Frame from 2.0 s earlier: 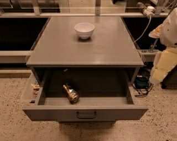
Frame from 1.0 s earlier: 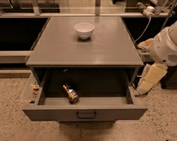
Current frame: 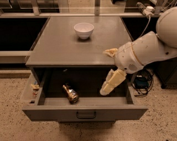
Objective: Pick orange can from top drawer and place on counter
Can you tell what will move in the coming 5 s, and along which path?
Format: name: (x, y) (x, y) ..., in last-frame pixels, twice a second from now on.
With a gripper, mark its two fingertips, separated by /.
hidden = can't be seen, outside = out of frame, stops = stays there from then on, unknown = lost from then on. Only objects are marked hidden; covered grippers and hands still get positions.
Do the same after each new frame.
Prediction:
robot gripper: (102, 94)/(103, 52) (96, 96)/(97, 57) (81, 101)/(83, 66) (74, 105)/(77, 73) (72, 105)/(76, 74) (69, 104)/(74, 73) (64, 102)/(73, 69) (64, 102)/(73, 69) (62, 102)/(72, 70) (61, 101)/(72, 72) (62, 100)/(73, 72)

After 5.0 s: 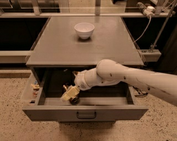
orange can: (71, 93) (71, 93) (71, 93) (71, 93) (71, 93) (71, 93) (71, 93) (71, 93) (70, 92) (70, 91) (69, 89)
robot gripper: (62, 100)/(73, 72) (64, 99)/(75, 74) (62, 98)/(74, 73) (60, 97)/(72, 72) (59, 99)/(72, 73) (61, 100)/(74, 75) (65, 102)/(77, 77) (66, 101)/(76, 80) (67, 99)/(75, 82) (68, 96)/(74, 83) (68, 94)/(72, 85)

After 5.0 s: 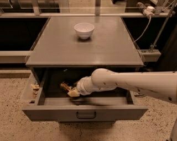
orange can: (69, 89) (76, 87) (83, 84) (90, 82) (96, 78) (96, 74) (98, 62) (98, 48) (95, 39) (97, 39) (101, 40)
robot gripper: (68, 94)/(72, 85) (76, 92)/(80, 83) (83, 90)/(87, 80) (90, 88)/(94, 77) (97, 85)/(100, 73) (98, 80)/(101, 68) (101, 69)/(103, 55) (101, 54)/(103, 40) (97, 44)/(99, 31) (99, 44)/(101, 32) (103, 45)/(105, 34)

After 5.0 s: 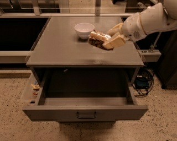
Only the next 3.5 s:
orange can: (101, 40) (107, 43) (109, 46) (110, 49) (110, 50) (111, 51) stops
robot gripper: (103, 45)/(105, 34) (108, 47)/(111, 37) (110, 50)/(113, 41) (111, 52)/(114, 44) (111, 53)/(114, 45) (111, 54)/(114, 46) (111, 55)/(114, 45) (112, 61)/(123, 38)

